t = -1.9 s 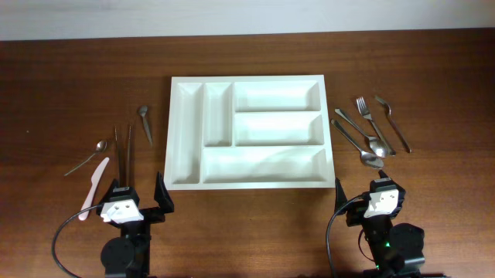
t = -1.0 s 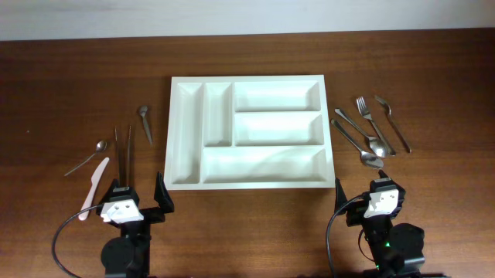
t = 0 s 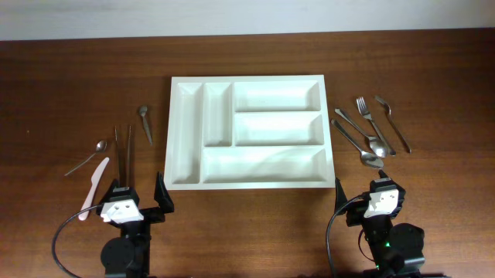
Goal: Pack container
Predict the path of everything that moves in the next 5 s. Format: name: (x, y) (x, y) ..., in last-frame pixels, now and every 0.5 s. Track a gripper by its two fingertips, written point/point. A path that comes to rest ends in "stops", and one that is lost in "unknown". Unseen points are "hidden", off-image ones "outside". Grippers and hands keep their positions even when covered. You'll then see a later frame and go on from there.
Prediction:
robot's right gripper: (338, 179)/(378, 172) (338, 179)/(378, 172) (338, 179)/(378, 172) (338, 179)/(378, 172) (357, 168)/(406, 162) (370, 172)/(421, 167) (369, 163)/(419, 162) (370, 131)/(417, 137) (380, 103)/(414, 117) (389, 103)/(421, 111) (389, 108)/(419, 115)

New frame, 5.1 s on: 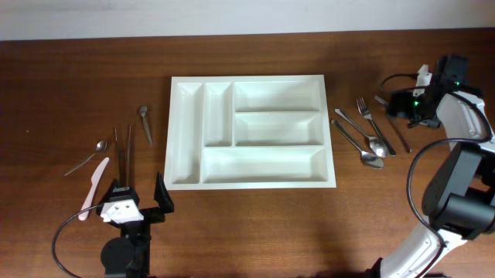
metal fork: (393, 123) (393, 123) (390, 124) (391, 126) (393, 127) (394, 127) (392, 94) (338, 73) (278, 102) (280, 129) (277, 139)
robot's right gripper: (389, 110)/(418, 116) (381, 128)/(407, 134) (391, 134)/(395, 135) (387, 140)/(395, 142) (390, 141)/(393, 142) (392, 141)/(392, 141) (408, 104)/(408, 104) (333, 81)/(333, 81) (290, 110)/(290, 110) (295, 135)/(295, 135) (286, 126)/(294, 105)

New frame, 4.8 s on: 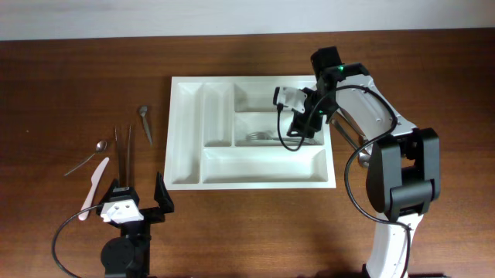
metal fork: hidden (371, 123) (371, 123) (371, 123) (371, 123) (373, 123) (375, 123) (378, 122) (383, 101) (361, 81) (310, 97)
robot's right gripper: (289, 136)/(293, 113) (302, 88)/(322, 74) (365, 100)/(386, 98) (364, 119)/(384, 118) (365, 124)/(383, 123) (369, 124)/(384, 123) (372, 124)/(380, 124) (377, 124)/(377, 124) (382, 108)/(382, 108) (361, 74)/(361, 74) (290, 95)/(291, 95)

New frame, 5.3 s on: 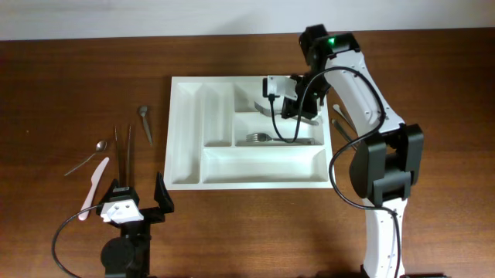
metal fork: (285, 115) (282, 121) (279, 126) (277, 130) stops
large metal spoon: (360, 135) (360, 135) (360, 135) (360, 135) (360, 135) (360, 135) (360, 135) (361, 134) (364, 133) (369, 127) (374, 117)
robot's right gripper: (283, 115)/(283, 114) (282, 138)/(281, 110) (278, 92)/(297, 70) (340, 99)/(370, 90) (351, 132)/(373, 135) (355, 130)/(380, 129) (350, 138)/(375, 134) (359, 141)/(380, 138) (364, 138)/(375, 137) (369, 137)/(370, 137) (370, 136)/(370, 136)

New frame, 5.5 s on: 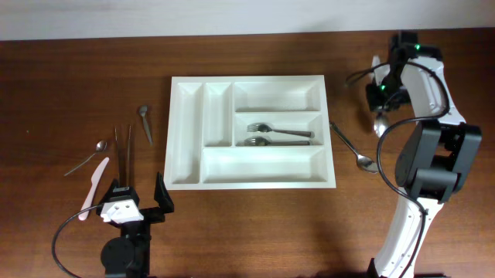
large metal spoon: (379, 107) (341, 68) (310, 81) (278, 94) (265, 99) (265, 99) (266, 99) (266, 99) (267, 99) (267, 99) (273, 99)
robot's right gripper: (377, 112)/(377, 112) (339, 69)/(340, 69) (274, 82)/(274, 82) (272, 95)/(272, 94) (278, 90)/(282, 74) (287, 77)/(298, 66) (275, 81)/(287, 70) (273, 95)/(283, 85) (268, 103)/(278, 94) (268, 106)/(278, 97) (277, 106)/(287, 97)

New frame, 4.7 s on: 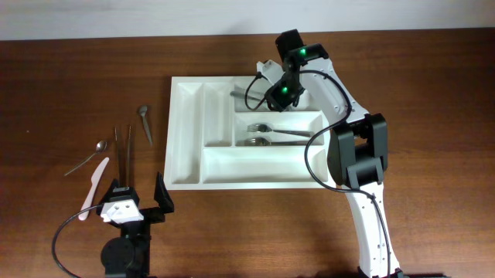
large metal spoon: (267, 99) (277, 99) (282, 100) stops
robot's right gripper: (269, 108)/(279, 99) (286, 103)/(296, 95) (287, 101)/(298, 93) (288, 93)/(300, 84) (289, 87)/(303, 77) (335, 76)/(359, 68) (359, 82)/(392, 78) (373, 73)/(411, 69) (357, 142)/(382, 142) (354, 145)/(378, 142) (352, 151)/(373, 147)

